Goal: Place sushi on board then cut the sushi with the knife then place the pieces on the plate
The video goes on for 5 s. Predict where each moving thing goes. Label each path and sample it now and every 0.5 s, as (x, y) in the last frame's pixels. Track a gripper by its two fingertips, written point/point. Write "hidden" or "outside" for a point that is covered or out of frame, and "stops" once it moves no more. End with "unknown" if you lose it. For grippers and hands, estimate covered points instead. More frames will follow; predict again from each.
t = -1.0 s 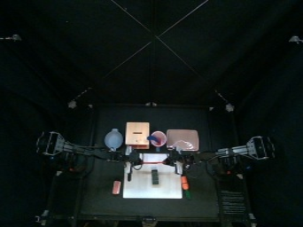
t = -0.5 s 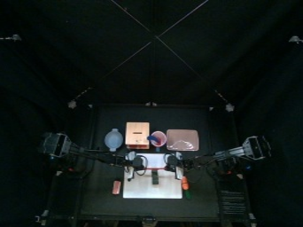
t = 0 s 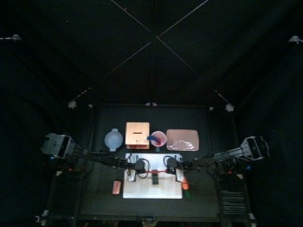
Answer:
dark green sushi piece: (155, 172) (155, 172) (155, 172) (155, 172) (155, 172) (155, 172) (155, 171) (155, 167) stops

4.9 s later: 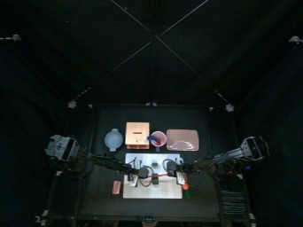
red knife: (160, 175) (160, 175) (159, 177) (159, 174) (159, 176) (160, 178) (160, 179) (160, 180) (159, 181) (159, 183) (159, 184)
left gripper: (149, 176)/(149, 178) (149, 176)/(149, 178) (149, 177)/(149, 179) (150, 174)/(150, 176) (149, 176)/(149, 178) (149, 178)/(149, 180) (149, 179)/(149, 181) (149, 180)/(149, 182) (150, 181)/(150, 182) (149, 183)/(149, 185) (149, 183)/(149, 185)
right gripper: (168, 173)/(168, 175) (168, 173)/(168, 176) (167, 176)/(167, 178) (167, 173)/(167, 175) (167, 175)/(167, 177) (167, 177)/(167, 179) (167, 177)/(167, 180) (167, 178)/(167, 181) (166, 179)/(166, 182) (166, 182)/(166, 184) (167, 182)/(167, 185)

